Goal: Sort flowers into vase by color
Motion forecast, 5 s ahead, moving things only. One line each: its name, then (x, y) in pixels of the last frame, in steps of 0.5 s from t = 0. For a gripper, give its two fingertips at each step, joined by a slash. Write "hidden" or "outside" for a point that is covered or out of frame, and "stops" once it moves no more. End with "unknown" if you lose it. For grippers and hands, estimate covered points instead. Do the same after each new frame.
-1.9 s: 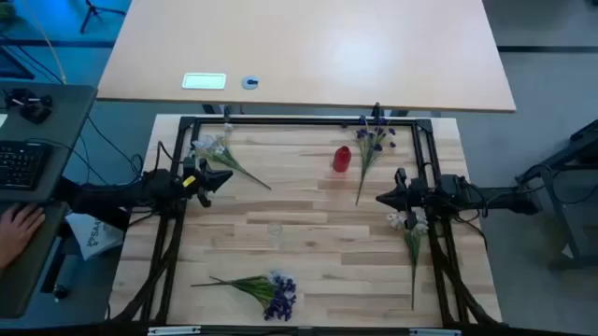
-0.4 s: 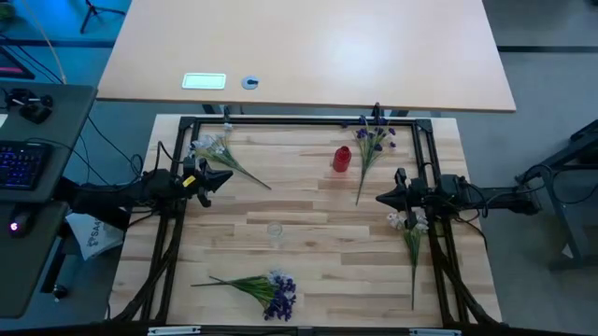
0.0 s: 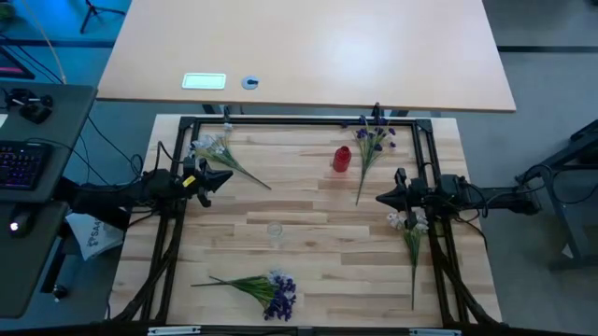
purple flower bunch: (372, 149) (372, 149) (372, 149) (372, 149) (372, 149) (372, 149) (372, 149) (372, 146) (372, 131) (365, 112) (344, 89)
robot's right gripper: (376, 199)/(376, 199) (376, 199)/(376, 199) (376, 199)/(376, 199) (376, 199)/(376, 199) (404, 154)/(404, 154) (359, 147)/(359, 147) (365, 161)/(366, 161) (361, 168)/(370, 169) (365, 167)/(370, 168) (357, 117)/(357, 117) (339, 107)/(339, 107)

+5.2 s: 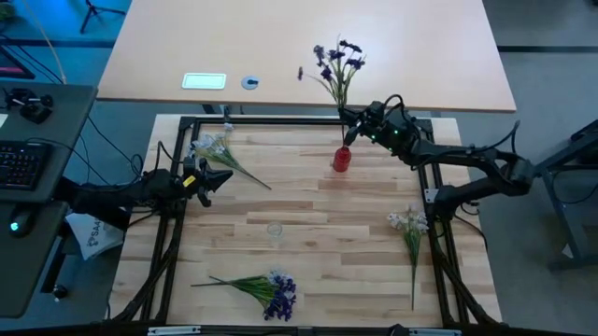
purple flower bunch: (336, 79) (329, 86) (331, 95) (346, 105) (352, 121) stops
robot's left gripper: (233, 173)/(233, 173) (233, 173)/(233, 173) (233, 173)/(233, 173) (233, 173)/(233, 173) (233, 173)/(233, 173) (233, 173)/(233, 173) (228, 173)/(228, 173) (218, 229)/(218, 229) (213, 289)/(212, 293) (223, 282)/(222, 287) (216, 277)/(214, 282)
robot's right gripper: (338, 110)/(338, 110) (335, 117)/(335, 117) (338, 127)/(339, 126) (346, 134)/(348, 132) (367, 156)/(372, 146) (369, 198)/(372, 193) (339, 195)/(341, 191) (336, 188)/(339, 184) (344, 209)/(345, 201) (344, 213)/(346, 204) (342, 206)/(345, 198)

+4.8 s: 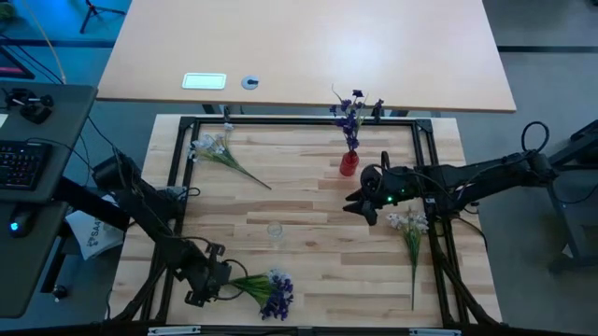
purple flower bunch: (263, 293) (261, 293) (261, 293) (261, 293) (270, 251) (283, 173) (290, 130) (295, 131) (307, 139) (326, 156) (347, 164)
robot's left gripper: (216, 277)/(214, 282) (218, 272)/(217, 277) (217, 272)/(215, 277) (215, 275)/(215, 275) (218, 268)/(218, 268) (259, 191)/(259, 191) (284, 191)/(284, 191) (288, 190)/(288, 190) (288, 188)/(289, 190) (260, 192)/(262, 198) (261, 179)/(264, 184)
robot's right gripper: (343, 208)/(346, 200) (342, 204)/(345, 196) (342, 204)/(345, 196) (342, 203)/(346, 194) (337, 199)/(339, 190) (323, 188)/(323, 180) (287, 181)/(289, 169) (286, 173)/(289, 162) (287, 173)/(287, 172) (324, 184)/(324, 184) (339, 177)/(340, 177)

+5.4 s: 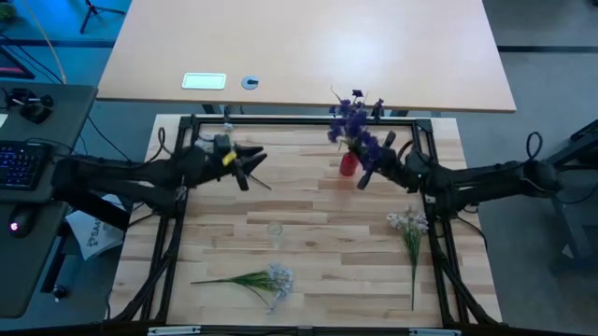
purple flower bunch: (357, 140) (362, 149) (366, 158) (374, 153) (383, 139) (392, 124) (388, 120) (374, 121) (367, 123) (360, 125) (359, 126)
robot's left gripper: (264, 149)/(267, 154) (272, 143)/(274, 148) (273, 143)/(274, 148) (271, 140)/(273, 144) (269, 135)/(272, 139) (267, 132)/(270, 136) stops
robot's right gripper: (348, 147)/(349, 146) (350, 143)/(350, 142) (361, 176)/(361, 175) (374, 156)/(374, 156) (386, 132)/(386, 132) (374, 135)/(374, 134) (365, 133)/(365, 133) (358, 136)/(358, 136) (353, 141)/(355, 139) (346, 146)/(351, 135) (361, 143)/(368, 128)

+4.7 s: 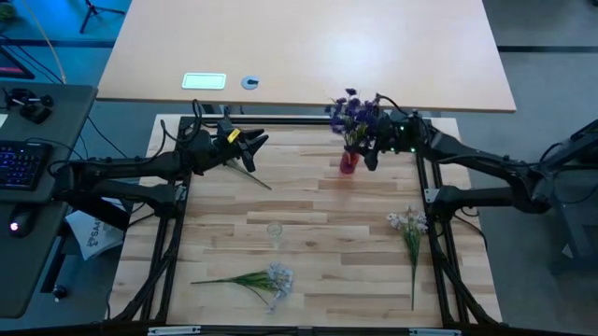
white flower bunch: (411, 244) (411, 244) (411, 244) (411, 244) (411, 244) (411, 244) (411, 244) (409, 245) (407, 245) (358, 225) (308, 204)
robot's left gripper: (264, 131)/(268, 136) (264, 132)/(268, 136) (265, 145)/(269, 148) (253, 146)/(259, 154) (246, 145)/(253, 152) (238, 167)/(242, 176) (239, 162)/(243, 173) (243, 158)/(247, 168) (248, 153)/(251, 163) (217, 118)/(218, 129) (224, 129)/(224, 139)
robot's right gripper: (349, 147)/(355, 133) (368, 135)/(375, 120) (392, 115)/(403, 100) (392, 125)/(404, 115) (390, 175)/(399, 172) (393, 232)/(408, 232) (395, 256)/(412, 252) (404, 251)/(421, 250) (405, 253)/(411, 252) (339, 223)/(339, 223) (290, 201)/(290, 201)

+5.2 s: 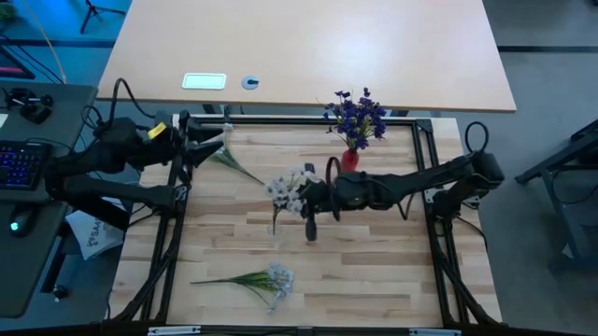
white flower bunch: (288, 196) (287, 196) (287, 203) (286, 206) (277, 202) stops
white flower bunch: (258, 282) (258, 282) (258, 282) (258, 282) (258, 282) (258, 277) (258, 272) (259, 266) (263, 198) (272, 188) (282, 197)
robot's left gripper: (223, 131)/(224, 142) (221, 137)/(221, 149) (220, 134)/(222, 146) (223, 161)/(225, 171) (220, 254)/(219, 261) (232, 269)/(230, 278) (232, 275)/(231, 284) (230, 271)/(230, 272) (252, 209)/(252, 209) (270, 209)/(270, 209) (282, 211)/(282, 211)
robot's right gripper: (276, 203)/(276, 203) (277, 204)/(277, 202) (286, 210)/(288, 189) (319, 197)/(321, 171) (327, 194)/(329, 168) (330, 197)/(333, 171) (332, 197)/(337, 171) stops

